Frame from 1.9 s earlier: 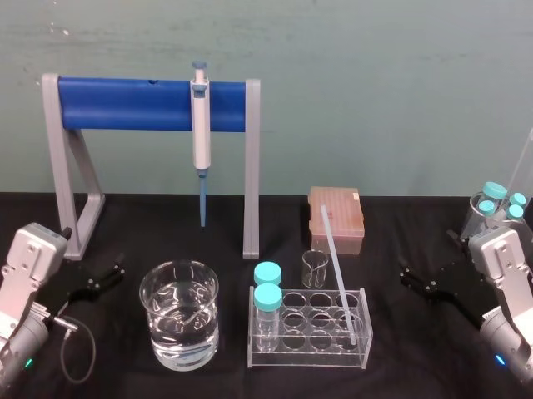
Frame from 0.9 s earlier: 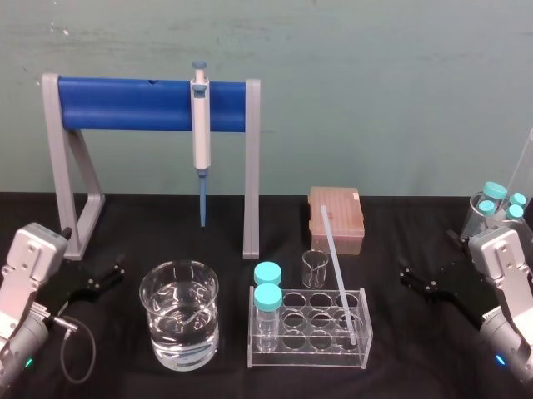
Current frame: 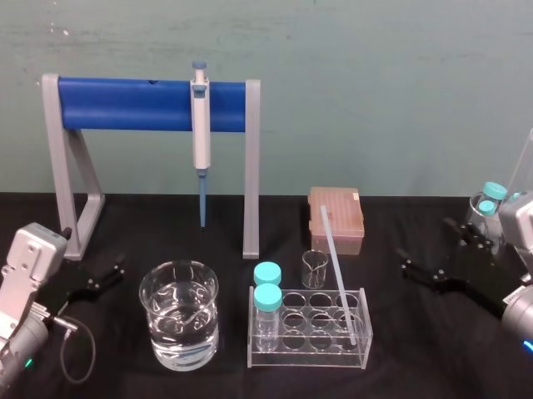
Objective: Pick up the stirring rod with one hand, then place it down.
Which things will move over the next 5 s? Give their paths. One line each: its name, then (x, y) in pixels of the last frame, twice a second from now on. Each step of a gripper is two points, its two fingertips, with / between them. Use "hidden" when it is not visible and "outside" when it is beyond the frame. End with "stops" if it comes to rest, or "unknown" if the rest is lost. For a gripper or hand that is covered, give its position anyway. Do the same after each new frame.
translucent white stirring rod: (338, 275) (338, 275) (338, 275) (338, 275) (338, 275) (338, 275) (340, 273) (342, 271) (346, 265) (356, 242) (364, 210)
robot's right gripper: (396, 250)/(439, 223) (361, 263)/(399, 237) (338, 255)/(374, 234) (317, 254)/(352, 231) (304, 252)/(339, 231) (302, 249)/(333, 232) (315, 244)/(330, 236) (325, 240)/(328, 238) (331, 235)/(334, 233) (344, 209)/(348, 207) (358, 171)/(362, 169)

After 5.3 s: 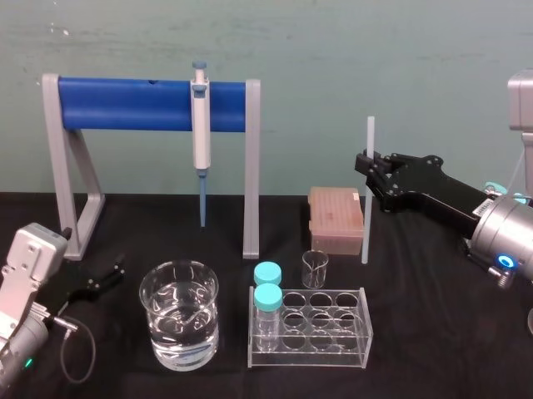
translucent white stirring rod: (368, 190) (367, 189) (366, 188) (366, 189) (366, 189) (366, 189) (366, 196) (364, 208) (363, 220) (358, 233) (353, 245)
robot's right gripper: (357, 157)/(361, 154) (355, 155)/(359, 152) (355, 155)/(359, 153) (355, 155)/(360, 153) (355, 155)/(360, 153) (355, 155)/(360, 153) (355, 155)/(360, 153) (352, 161)/(356, 159) (353, 190)/(356, 187) (344, 206)/(348, 203) (343, 217)/(347, 214)

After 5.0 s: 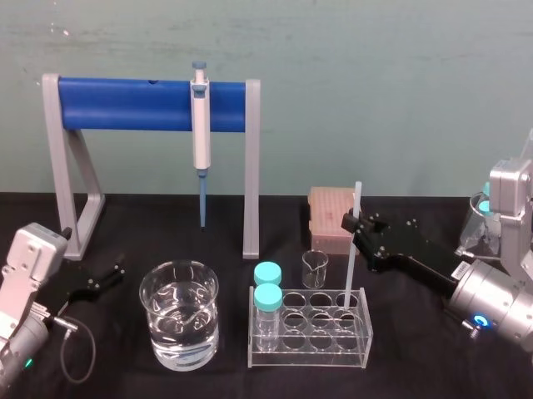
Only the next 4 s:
translucent white stirring rod: (353, 245) (347, 261) (347, 271) (341, 276) stops
robot's right gripper: (343, 217)/(347, 214) (338, 235)/(341, 232) (339, 243)/(342, 241) (331, 248)/(348, 236) (328, 253)/(358, 230) (369, 228)/(413, 211) (386, 235)/(433, 223) stops

